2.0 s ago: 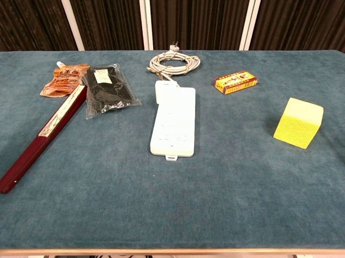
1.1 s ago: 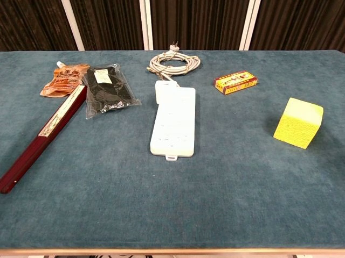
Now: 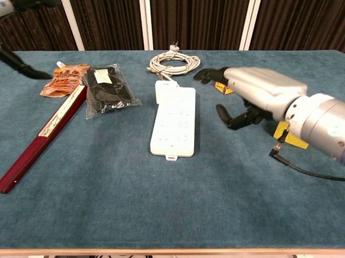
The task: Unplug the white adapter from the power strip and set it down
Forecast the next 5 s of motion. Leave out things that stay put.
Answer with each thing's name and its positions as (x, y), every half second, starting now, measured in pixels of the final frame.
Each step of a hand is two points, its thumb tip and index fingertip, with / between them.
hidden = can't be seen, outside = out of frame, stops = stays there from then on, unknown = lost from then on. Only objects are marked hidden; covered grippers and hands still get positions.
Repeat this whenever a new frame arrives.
left robot hand: (51, 77)/(60, 4) (86, 74)/(100, 10) (107, 80)/(124, 26) (127, 85)/(145, 35) (149, 91)/(166, 49) (166, 100)/(178, 73) (173, 108)/(180, 91) (173, 107)/(179, 95) (171, 107)/(177, 95) (169, 106)/(175, 93) (166, 105)/(174, 89)
right robot hand: (218, 106)/(195, 78) (208, 139)/(183, 114) (201, 151)/(176, 126) (195, 157)/(170, 132) (194, 160)/(169, 139) (197, 161)/(171, 143) stops

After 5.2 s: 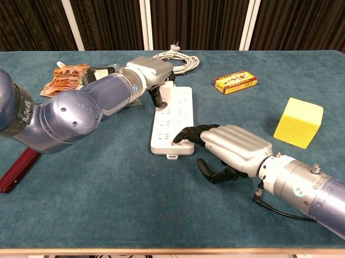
white adapter: (163, 92) (163, 92) (163, 92) (166, 90) (170, 87) (172, 85) (172, 85) (173, 84) (175, 83) stops
left robot hand: (164, 105)/(173, 86) (164, 105)/(173, 85) (165, 105)/(173, 84) (167, 102)/(174, 81) (170, 98)/(177, 77) (171, 96)/(178, 74) (170, 96)/(177, 74) (172, 94)/(179, 74) (174, 93)/(180, 73) (176, 91)/(181, 72) (176, 90)/(182, 71)
right robot hand: (199, 160)/(174, 141) (199, 160)/(174, 142) (200, 160)/(174, 142) (200, 161)/(175, 144) (198, 162)/(174, 145) (197, 163)/(172, 146) (195, 164)/(171, 147) (193, 164)/(170, 148) stops

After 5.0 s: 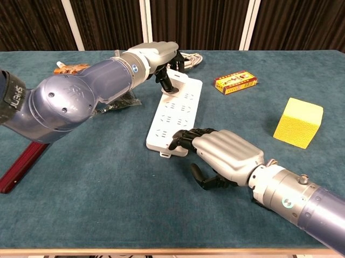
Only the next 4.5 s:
white adapter: (176, 82) (178, 80) (180, 79) (182, 76) (181, 70) (168, 63) (144, 68) (119, 87) (121, 112) (125, 120)
left robot hand: (176, 90)/(182, 71) (178, 88)/(184, 70) (180, 87)/(185, 69) (183, 84)/(188, 66) (184, 77)/(187, 59) (171, 70)/(174, 51) (147, 75)/(150, 54) (122, 95)/(127, 76) (106, 100)/(117, 60) (73, 93)/(84, 37)
right robot hand: (192, 166)/(169, 149) (191, 165)/(167, 149) (188, 166)/(165, 151) (186, 167)/(164, 152) (187, 167)/(165, 152) (194, 153)/(169, 137) (205, 123)/(178, 102) (216, 114)/(186, 91) (228, 108)/(196, 80) (280, 103)/(258, 53)

